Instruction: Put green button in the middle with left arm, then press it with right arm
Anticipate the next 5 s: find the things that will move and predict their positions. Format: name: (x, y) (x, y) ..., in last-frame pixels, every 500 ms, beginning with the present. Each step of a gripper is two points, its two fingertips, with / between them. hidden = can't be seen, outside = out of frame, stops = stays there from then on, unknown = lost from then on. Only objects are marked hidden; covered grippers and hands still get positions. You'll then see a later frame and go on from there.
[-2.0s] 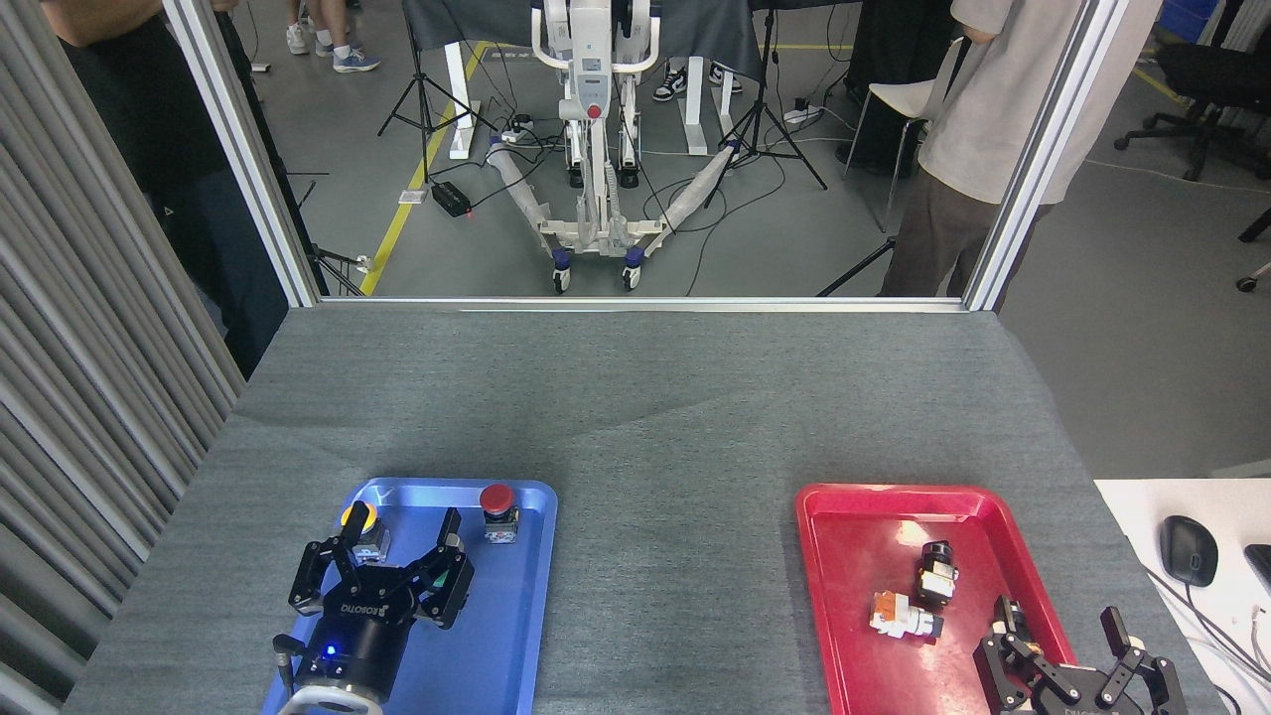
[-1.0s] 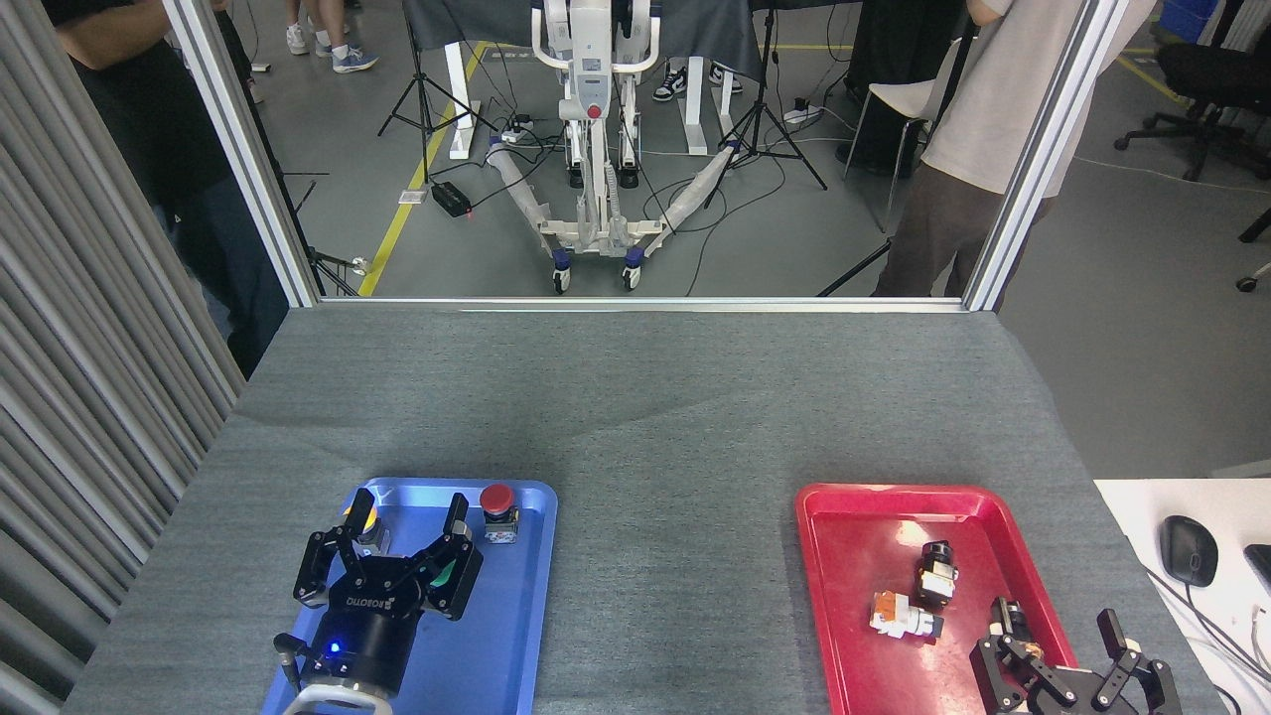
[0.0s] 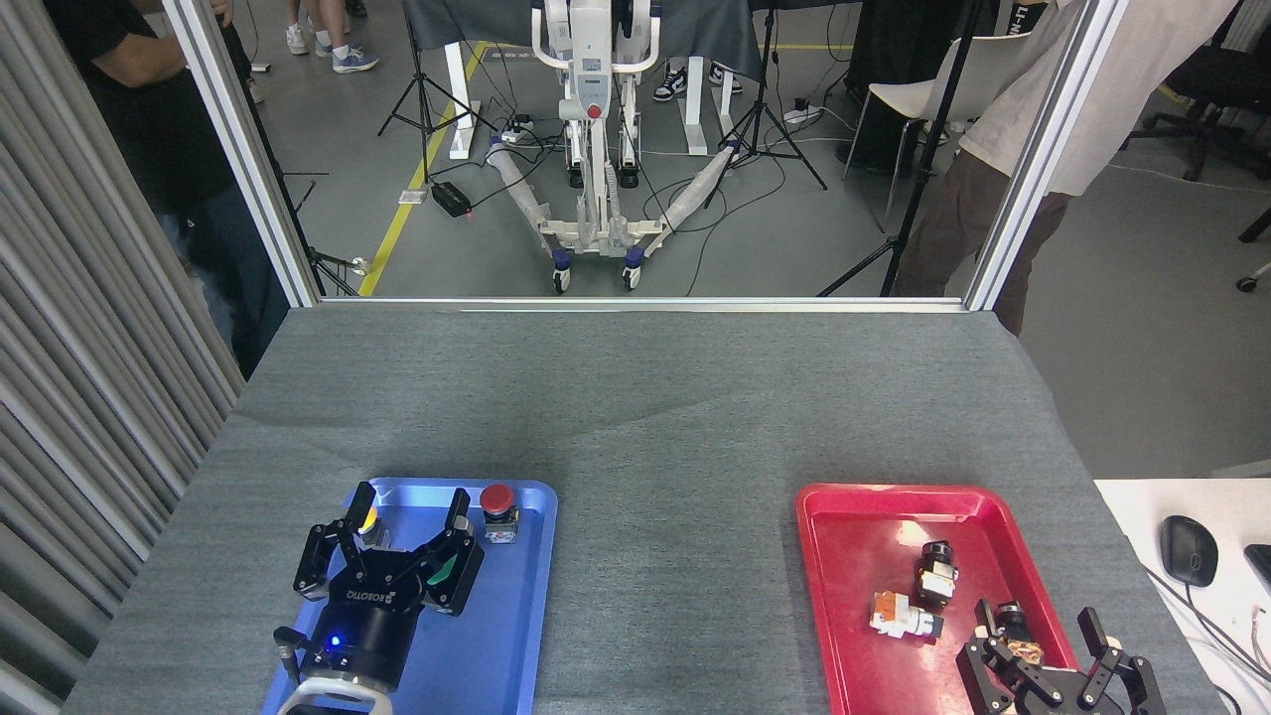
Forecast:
robot's left gripper: (368, 478)/(455, 482) (368, 478)/(455, 483) (369, 479)/(456, 483) (371, 485)/(457, 489) (377, 504)/(460, 508) (380, 541)/(463, 546) (376, 553)/(458, 559) (377, 558)/(459, 564) (396, 590)/(474, 595) (401, 579)/(476, 583) (442, 563)/(456, 564)
robot's right gripper: (1083, 606)/(985, 600) (1061, 598)/(966, 592) stops

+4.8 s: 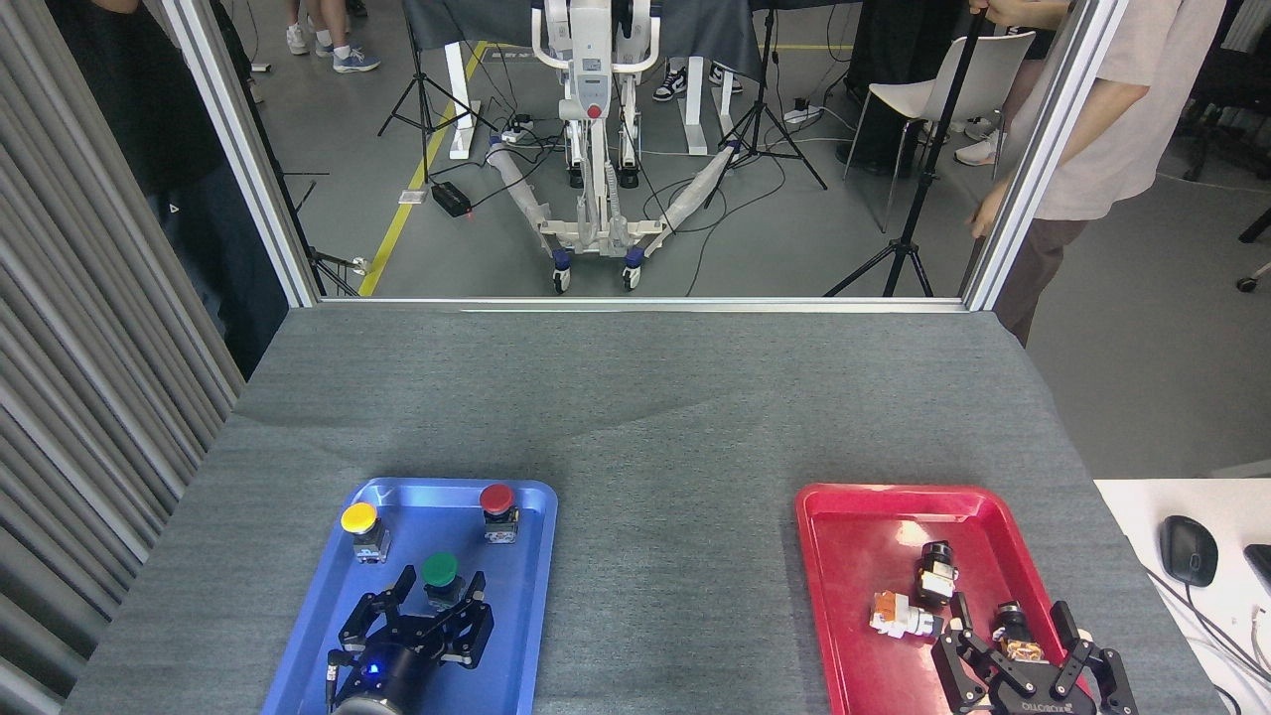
green push button: (443, 582) (476, 560) (675, 568) (693, 601) (682, 605) stops
robot's left gripper: (425, 560)/(469, 563) (478, 549)/(478, 549) (682, 543)/(682, 543) (701, 577)/(701, 577) (652, 573)/(719, 609) (548, 506)/(631, 537) (429, 527)/(514, 543) (416, 520)/(500, 533) stops
robot's right gripper: (1054, 601)/(959, 595) (1053, 601)/(959, 595) (1053, 601)/(959, 594) (1053, 602)/(958, 595) (1030, 597)/(946, 593) (862, 568)/(862, 568) (717, 562)/(717, 562) (682, 581)/(682, 581) (686, 584)/(683, 585) (712, 544)/(673, 553) (886, 552)/(809, 560)

